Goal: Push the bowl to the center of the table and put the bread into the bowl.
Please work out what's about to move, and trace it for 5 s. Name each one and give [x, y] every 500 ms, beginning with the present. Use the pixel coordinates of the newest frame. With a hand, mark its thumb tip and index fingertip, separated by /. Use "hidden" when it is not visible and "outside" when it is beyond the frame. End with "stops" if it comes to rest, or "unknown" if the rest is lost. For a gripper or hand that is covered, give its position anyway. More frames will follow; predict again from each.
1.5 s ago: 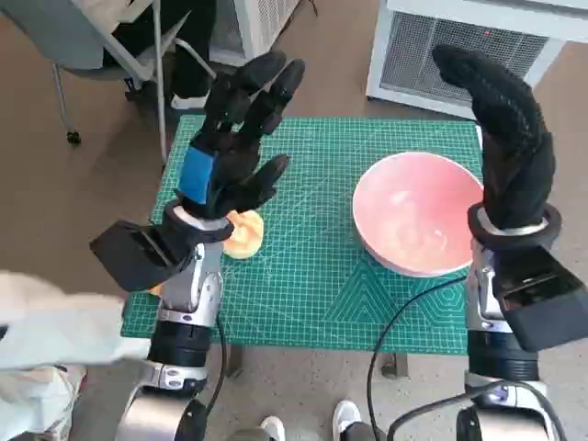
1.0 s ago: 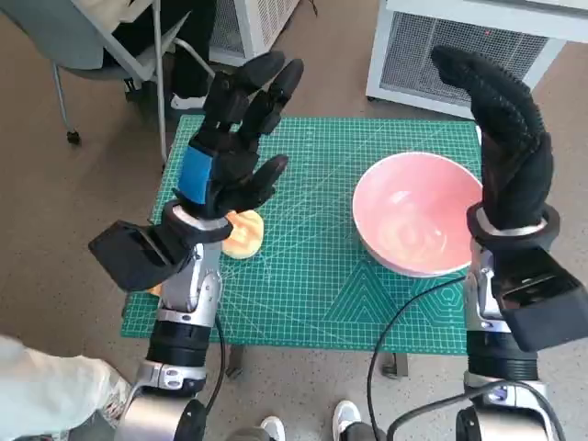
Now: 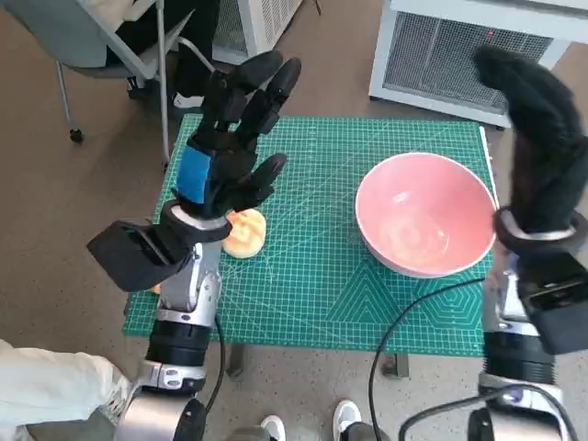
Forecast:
pink bowl: [422, 214] [422, 214] [422, 214] [422, 214] [417, 214] [398, 212] [368, 209] [348, 209] stops
left robot hand: [282, 157]/[297, 61] [275, 156]/[290, 61] [269, 156]/[283, 61] [263, 155]/[277, 62] [260, 156]/[271, 63] [251, 160]/[258, 69] [237, 168]/[237, 79] [215, 172]/[215, 79] [177, 200]/[175, 107] [148, 240]/[173, 162] [150, 280]/[193, 215]
right robot hand: [554, 101]/[479, 53] [566, 129]/[510, 94] [579, 158]/[542, 135] [573, 175]/[542, 162] [542, 170]/[504, 161] [511, 157]/[476, 150] [479, 141]/[445, 137] [457, 128]/[421, 127] [483, 102]/[445, 95] [523, 74]/[437, 23] [496, 103]/[410, 49]

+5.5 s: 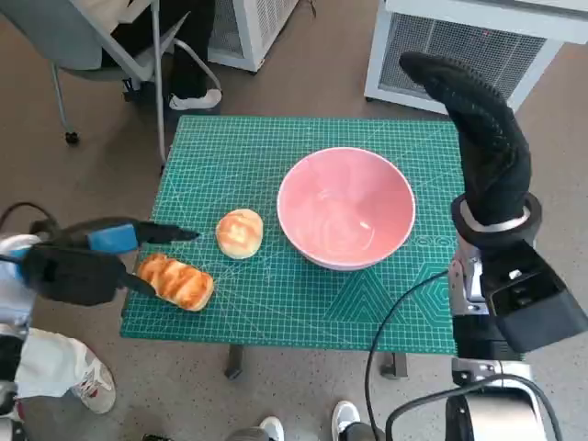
long ridged bread loaf: [175, 281] [175, 281] [181, 277] [208, 259] [271, 220] [334, 182] [355, 178] [347, 197] [340, 216] [340, 226] [345, 218]
left robot hand: [154, 293]/[198, 235] [164, 298]/[208, 253] [168, 292]/[206, 256] [195, 274]/[232, 244] [258, 236]/[297, 205] [320, 199]/[362, 166] [331, 184]/[376, 140] [308, 185]/[354, 123] [284, 185]/[333, 107] [242, 190]/[289, 108] [223, 219]/[263, 152]
right robot hand: [494, 108]/[403, 59] [496, 110]/[404, 61] [499, 111]/[408, 61] [504, 112]/[414, 63] [507, 113]/[417, 63] [510, 114]/[420, 64] [513, 115]/[423, 66] [516, 118]/[426, 69] stops

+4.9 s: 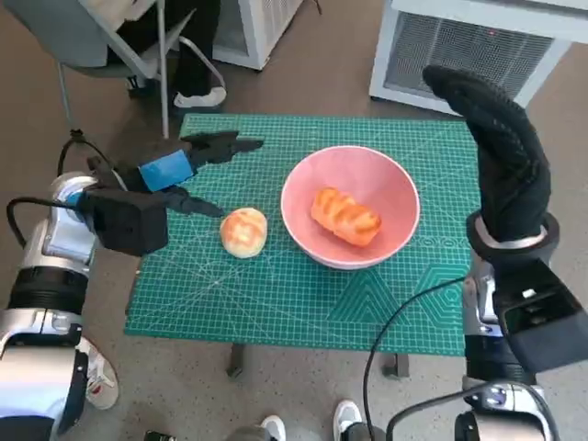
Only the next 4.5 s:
round bread bun: [240, 233] [240, 233] [240, 234] [247, 223] [277, 148] [301, 123] [316, 174] [331, 210] [329, 233] [328, 233]
left robot hand: [221, 213]/[262, 143] [230, 241]/[266, 186] [239, 257]/[273, 217] [245, 244]/[278, 214] [275, 179]/[310, 139] [297, 157]/[335, 114] [307, 200]/[351, 164] [322, 230]/[377, 191] [349, 158]/[371, 71] [333, 119]/[338, 18]

